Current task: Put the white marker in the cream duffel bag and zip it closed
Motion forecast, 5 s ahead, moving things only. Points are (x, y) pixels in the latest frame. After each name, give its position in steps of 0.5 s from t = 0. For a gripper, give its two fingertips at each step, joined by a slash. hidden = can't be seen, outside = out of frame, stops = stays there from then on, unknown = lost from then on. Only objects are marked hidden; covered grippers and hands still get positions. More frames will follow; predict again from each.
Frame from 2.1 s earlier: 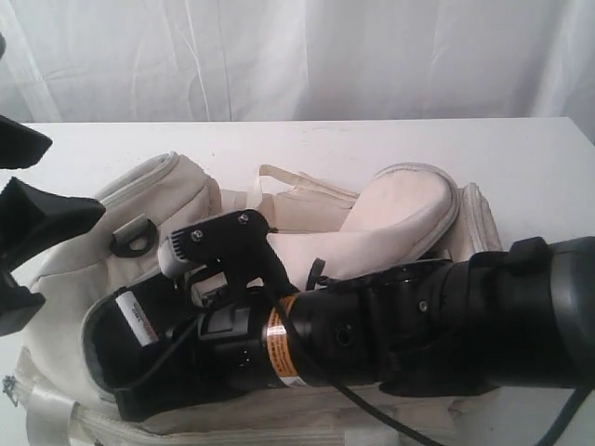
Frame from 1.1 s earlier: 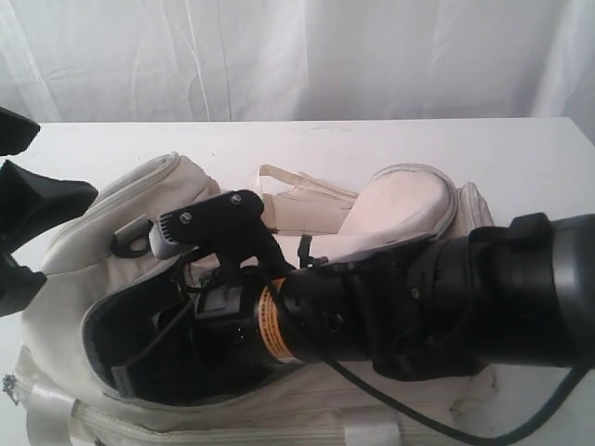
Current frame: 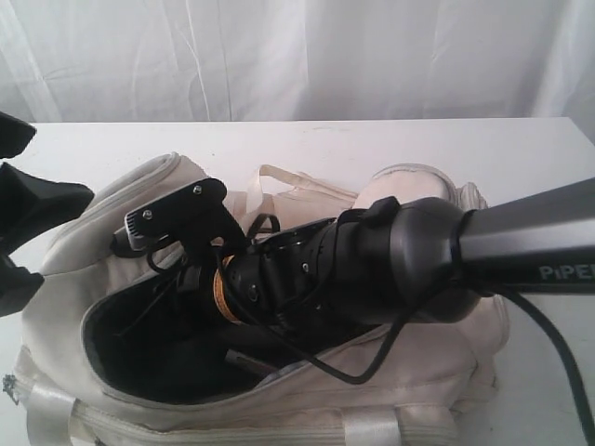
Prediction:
white marker: (257, 365) (257, 365) (257, 365) (257, 365) (257, 365) (257, 364) (256, 365) (255, 367) (253, 373) (249, 383) (249, 385)
robot's left gripper: outside/(45, 93) outside/(36, 97) outside/(30, 105) outside/(27, 104) outside/(23, 108) outside/(16, 114) outside/(12, 110) outside/(11, 110) outside outside/(30, 123) outside/(56, 203)
robot's right gripper: (157, 309)/(189, 290) (171, 280)/(173, 279) (138, 294)/(174, 276) (143, 307)/(176, 289) (171, 282)/(173, 281) (160, 242)/(162, 242) (186, 292)/(188, 292) (190, 298)/(192, 297) (174, 256)/(176, 255) (160, 281)/(162, 280) (171, 272)/(173, 271)

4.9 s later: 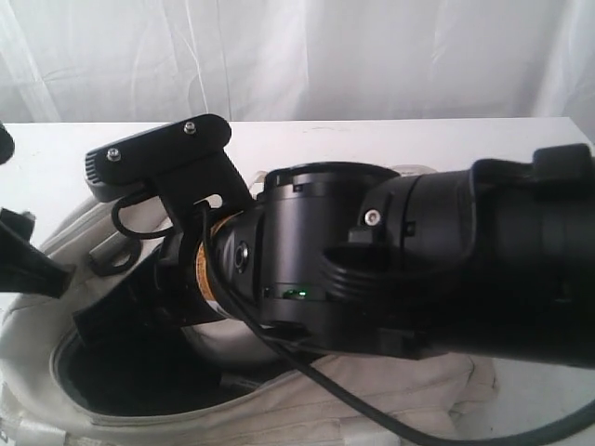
white marker: (249, 385) (249, 385) (249, 385) (249, 385) (249, 387) (249, 387) (250, 390) (253, 399) stops
robot's left gripper: outside/(42, 183) outside outside outside (23, 114)/(27, 113) (31, 91)/(35, 90) (2, 95)/(59, 90) (37, 108)/(99, 99) (52, 116)/(108, 97) (69, 135)/(124, 118) (108, 129)/(120, 125)
robot's right gripper: (170, 275)/(172, 274) (171, 272)/(173, 271) (170, 272)/(172, 271) (169, 271)/(171, 270) (165, 271)/(166, 270) (167, 271)/(168, 270) (169, 271)/(171, 270) (156, 268)/(158, 267) stops

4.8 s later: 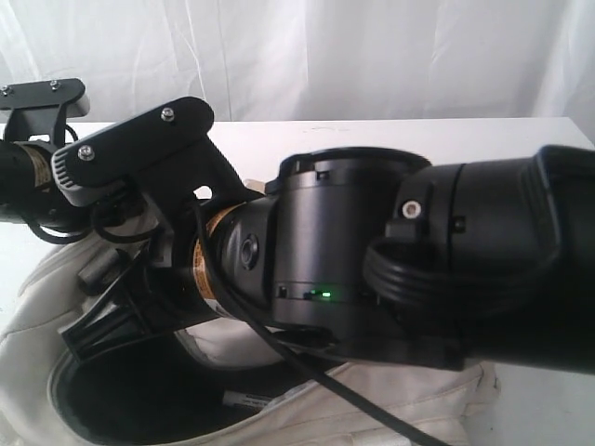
cream duffel bag: (251, 320) (252, 316) (255, 311) (258, 311) (259, 310) (260, 309) (261, 310) stops
robot's left gripper: (93, 139)/(122, 130) (112, 122)/(123, 118) (92, 115)/(103, 110) (65, 104)/(75, 99) (65, 105)/(75, 100) (64, 108)/(75, 102) outside outside (11, 181)/(25, 277) (58, 208)/(57, 310) (74, 209)/(87, 278)
robot's right gripper: (158, 270)/(159, 269) (143, 284)/(145, 283) (101, 361)/(103, 359) (98, 408)/(100, 406) (155, 422)/(157, 420) (189, 429)/(191, 427) (191, 418)/(193, 416) (194, 393)/(196, 391) (194, 393)/(196, 391) (179, 393)/(181, 391) (178, 393)/(180, 391)

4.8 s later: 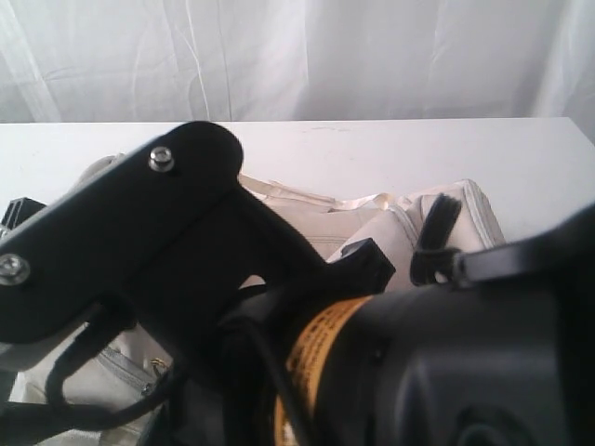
cream duffel bag: (262, 314) (265, 314) (268, 314) (269, 314) (269, 314) (264, 314) (255, 313) (245, 312) (239, 310) (237, 306) (235, 304)
robot's left gripper: (71, 207)/(81, 298) (82, 231)/(86, 248) (81, 218)/(86, 235) (42, 212)/(48, 227) (50, 109)/(86, 182) (207, 163)/(231, 238) (273, 184)/(292, 227) (257, 196)/(262, 209) (195, 191)/(200, 203) (196, 175)/(202, 187) (192, 176)/(198, 188)
robot's right gripper: (179, 393)/(181, 391) (197, 392)/(199, 390) (340, 386)/(342, 384) (462, 321)/(464, 320) (487, 302)/(488, 301) (487, 301)/(488, 299) (487, 301)/(488, 299) (484, 282)/(486, 281) (475, 275)/(477, 274) (487, 223)/(488, 222) (451, 188)/(453, 187)

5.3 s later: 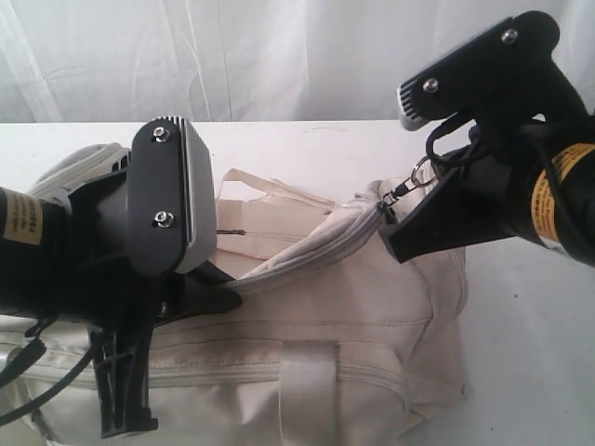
robot's left gripper: (192, 174)/(197, 186) (191, 163)/(201, 184) (235, 104)/(279, 167) (306, 96)/(355, 160) (321, 117)/(362, 173) (341, 146)/(349, 155) (336, 176)/(343, 187) (333, 174)/(340, 185) (333, 180)/(339, 191) (313, 141)/(320, 151) (295, 104)/(329, 141)
robot's right gripper: (448, 164)/(449, 163) (441, 143)/(443, 142) (450, 143)/(451, 143) (446, 143)/(448, 143) (436, 146)/(437, 145) (433, 148)/(435, 147) (423, 163)/(424, 163) (415, 142)/(416, 141) (390, 152)/(426, 134) (426, 125)/(477, 116) (446, 140)/(499, 133)

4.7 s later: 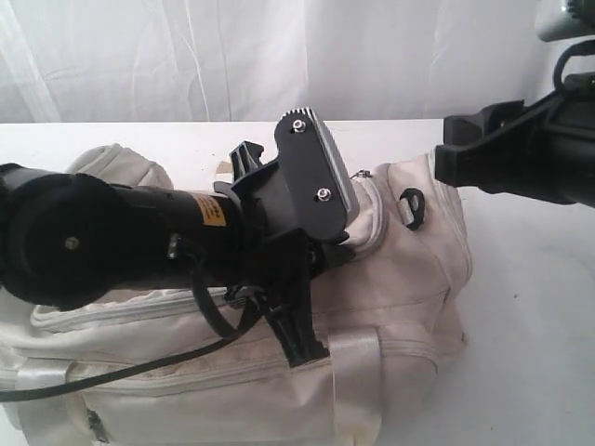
cream duffel bag: (231, 298) (232, 298) (231, 298) (227, 298) (223, 298) (220, 296) stops
robot's left gripper: (301, 121)/(316, 139) (294, 92)/(333, 131) (206, 39)/(249, 82) (124, 14)/(149, 26) (33, 128)/(53, 133) outside/(11, 148) outside outside outside outside outside
robot's right gripper: (445, 129)/(498, 122) (439, 142)/(491, 134) (459, 157)/(511, 150) (343, 154)/(343, 154) (381, 189)/(381, 189) (409, 209)/(409, 209) (399, 86)/(399, 86) (482, 155)/(483, 155) (498, 217)/(498, 217) (498, 217)/(498, 217) (577, 206)/(577, 206)

